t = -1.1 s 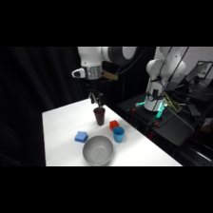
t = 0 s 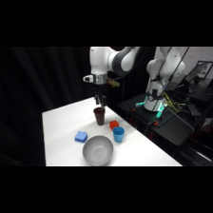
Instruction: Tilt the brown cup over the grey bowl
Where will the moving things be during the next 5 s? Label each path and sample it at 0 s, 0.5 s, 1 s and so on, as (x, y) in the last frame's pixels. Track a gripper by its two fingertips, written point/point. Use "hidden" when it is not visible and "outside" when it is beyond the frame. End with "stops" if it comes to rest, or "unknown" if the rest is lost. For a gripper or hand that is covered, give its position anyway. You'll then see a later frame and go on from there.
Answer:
brown cup: (100, 116) (100, 116) (100, 116) (98, 114) (95, 108) (96, 107) (106, 126) (109, 137) (118, 129) (123, 114) (117, 110)
gripper: (97, 104)/(102, 110) (99, 111)/(103, 118) (100, 116)/(102, 121) (100, 118)/(100, 118) (97, 109)/(97, 109) (97, 107)/(97, 107) (113, 129)/(113, 129) (114, 135)/(115, 135) (123, 125)/(123, 125) (125, 101)/(125, 101) (119, 101)/(119, 101)

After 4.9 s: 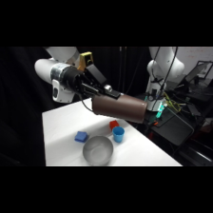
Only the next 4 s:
brown cup: (119, 108) (112, 118) (104, 115) (96, 110) (94, 110) (98, 115) (100, 117) stops
gripper: (120, 98)/(120, 98) (114, 114)/(114, 113) (102, 108)/(102, 108) (96, 106)/(96, 106) (97, 114)/(97, 114) (102, 121)/(103, 121) (102, 120)/(102, 120) (100, 116)/(104, 122) (95, 104)/(99, 111)

